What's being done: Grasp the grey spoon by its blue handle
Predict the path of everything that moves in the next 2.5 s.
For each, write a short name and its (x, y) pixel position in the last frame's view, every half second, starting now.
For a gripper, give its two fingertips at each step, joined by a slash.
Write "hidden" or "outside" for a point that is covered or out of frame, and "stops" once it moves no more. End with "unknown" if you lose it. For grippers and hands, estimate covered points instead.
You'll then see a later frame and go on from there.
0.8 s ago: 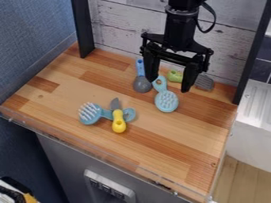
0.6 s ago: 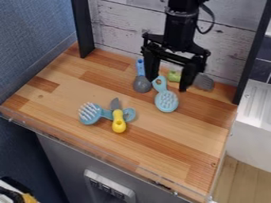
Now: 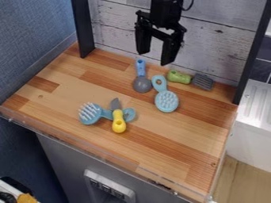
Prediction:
grey spoon with blue handle: (142, 78) (142, 78) (141, 78) (140, 79) (138, 80) (137, 82)
black robot gripper: (141, 54)/(164, 66) (137, 50)/(161, 59) (133, 58)/(156, 66) (130, 80)/(148, 89) (131, 81)/(147, 87) (133, 82)/(146, 86)

